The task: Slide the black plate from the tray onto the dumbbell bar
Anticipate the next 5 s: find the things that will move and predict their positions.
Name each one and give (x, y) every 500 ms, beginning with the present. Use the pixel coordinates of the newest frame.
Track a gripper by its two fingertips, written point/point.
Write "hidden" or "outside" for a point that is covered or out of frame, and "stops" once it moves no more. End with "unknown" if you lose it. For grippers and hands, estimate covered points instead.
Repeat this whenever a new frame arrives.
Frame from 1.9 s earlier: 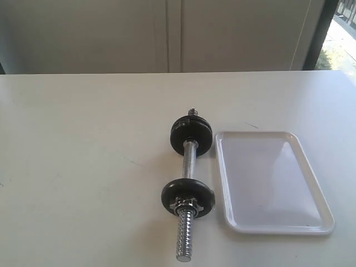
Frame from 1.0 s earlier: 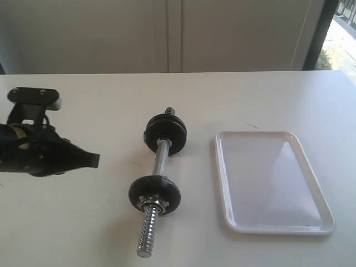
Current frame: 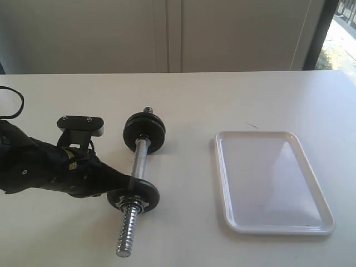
robot's left gripper: (110, 185)/(113, 185) (110, 185)/(112, 185) (97, 163)/(100, 163) (39, 124)/(42, 124) (20, 121)/(23, 121) outside outside outside outside outside outside

